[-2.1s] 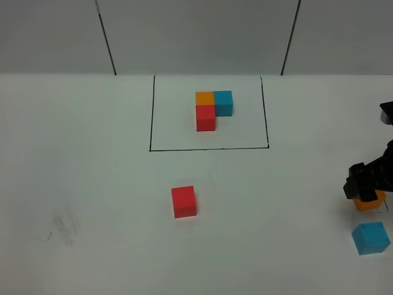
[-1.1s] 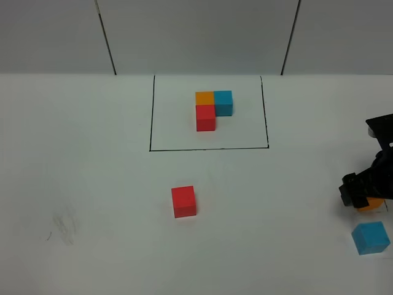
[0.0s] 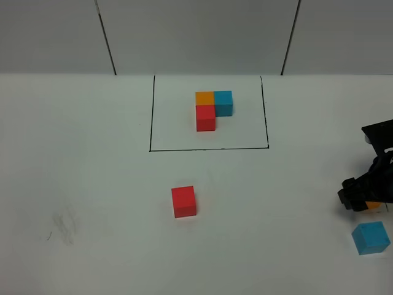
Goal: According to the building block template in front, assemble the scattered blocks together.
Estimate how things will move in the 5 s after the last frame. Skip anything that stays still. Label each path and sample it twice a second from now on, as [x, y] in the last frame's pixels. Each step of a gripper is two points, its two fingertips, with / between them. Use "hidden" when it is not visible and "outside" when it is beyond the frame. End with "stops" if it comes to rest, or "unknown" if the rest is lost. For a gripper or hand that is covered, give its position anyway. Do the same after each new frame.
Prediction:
orange cube: [368, 196] [368, 196] [363, 195] [357, 167] [331, 141] [294, 136] [263, 135] [222, 111] [201, 123] [195, 133] [196, 144]
black robot gripper: [359, 210]/[350, 185] [366, 205]/[357, 188] [364, 205]/[354, 188] [364, 178]/[352, 159] [341, 154]/[328, 133] [301, 150]/[289, 129] [268, 149]/[259, 127] [220, 125]/[220, 103] [200, 135]/[203, 112] [200, 144]/[192, 123] [208, 154]/[186, 136]

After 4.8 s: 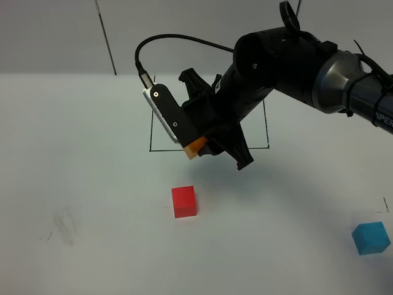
orange cube: [194, 141] [197, 147] [199, 151] [199, 152] [195, 150] [184, 151] [176, 157] [175, 164] [176, 164] [177, 163] [182, 162]
black robot gripper: [205, 151]/[187, 132] [211, 158]/[186, 139] [213, 161]/[187, 144] [213, 159]/[186, 145] [210, 155]/[182, 144] [199, 155]/[171, 146] [190, 160]/[163, 152] [189, 168]/[162, 160] [190, 168]/[163, 160] [191, 167]/[164, 159] [195, 166]/[169, 158]

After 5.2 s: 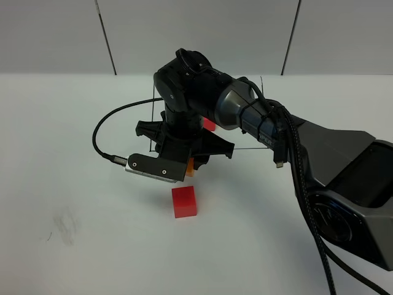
orange cube: [184, 162] [183, 164] [181, 166] [181, 166] [182, 165] [184, 164] [184, 167] [183, 172] [180, 177] [181, 179] [186, 185]
black robot gripper: [197, 167]/[171, 159] [197, 168]/[171, 160] [194, 170]/[168, 162] [194, 170]/[168, 162] [196, 169]/[170, 161] [197, 168]/[171, 160] [197, 171]/[171, 163] [196, 177]/[170, 169] [194, 182]/[168, 175] [194, 183]/[168, 177] [197, 188]/[172, 182]

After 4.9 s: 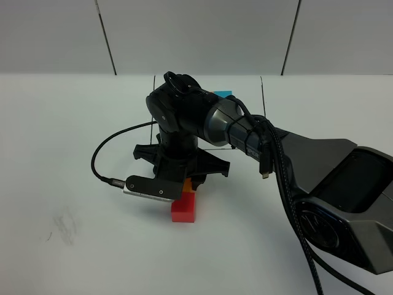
orange cube: [185, 186] [189, 183] stops
red cube: [183, 207] [185, 203] [188, 200] [189, 199] [189, 200] stops
black robot gripper: [196, 189]/[171, 183] [200, 187]/[175, 180] [204, 185]/[179, 178] [205, 185]/[180, 177] [205, 185]/[180, 177] [204, 186]/[179, 178] [205, 192]/[173, 182] [208, 199]/[165, 188] [208, 197]/[160, 182] [204, 173]/[157, 152] [191, 149]/[171, 119]

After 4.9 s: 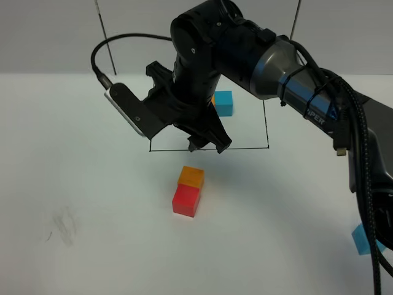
black robot gripper: [191, 151]/[165, 122] [191, 142]/[193, 109] [243, 119]/[237, 92] [313, 122]/[299, 97] [369, 178]/[352, 155] [385, 229]/[370, 203] [371, 247]/[356, 215] [358, 249]/[343, 217] [357, 252]/[343, 222] [359, 258]/[345, 227] [366, 261]/[354, 231]

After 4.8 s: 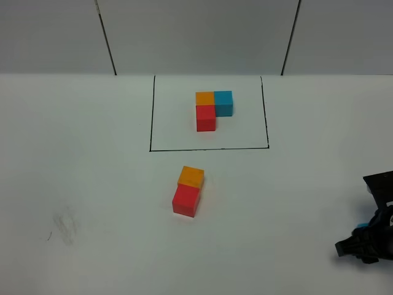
blue cube: [371, 238] [368, 235] [366, 217] [360, 194] [348, 191] [335, 187] [293, 171] [259, 167] [238, 170] [230, 169] [221, 169]
black robot gripper: [366, 262]/[354, 232] [367, 259]/[355, 230] [369, 244]/[355, 215] [365, 222]/[354, 193] [351, 213]/[349, 186] [336, 204]/[342, 178] [295, 188]/[300, 161] [261, 184]/[266, 158] [241, 186]/[245, 160] [232, 185]/[236, 160] [223, 184]/[227, 159]

